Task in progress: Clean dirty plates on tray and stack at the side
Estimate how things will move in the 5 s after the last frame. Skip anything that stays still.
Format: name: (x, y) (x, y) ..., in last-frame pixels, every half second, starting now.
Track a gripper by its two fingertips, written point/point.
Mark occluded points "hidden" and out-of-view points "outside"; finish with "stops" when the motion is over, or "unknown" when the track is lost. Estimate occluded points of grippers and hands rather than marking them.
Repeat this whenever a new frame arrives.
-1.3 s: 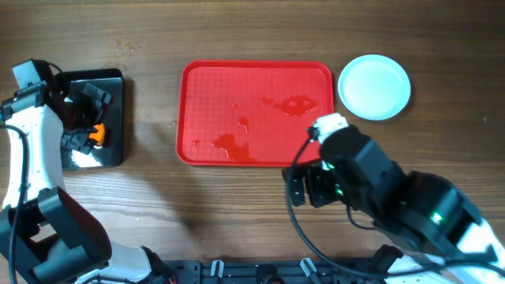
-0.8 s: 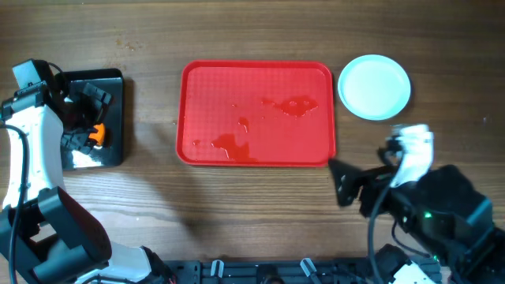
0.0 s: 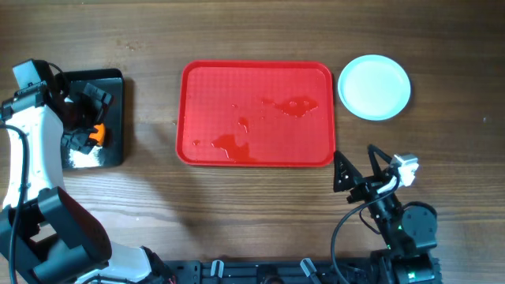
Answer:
robot's left gripper: (98, 137)/(115, 102) (98, 137)/(115, 102) (98, 137)/(115, 102) (98, 137)/(115, 102) (98, 137)/(115, 102) (94, 139)/(112, 105) (134, 119)/(167, 102) (141, 135)/(180, 130) (140, 155)/(179, 152) (141, 152)/(181, 153) (138, 148)/(178, 149)
robot's right gripper: (337, 152)/(369, 146) (367, 142)/(401, 146) (369, 144)/(414, 143) stops

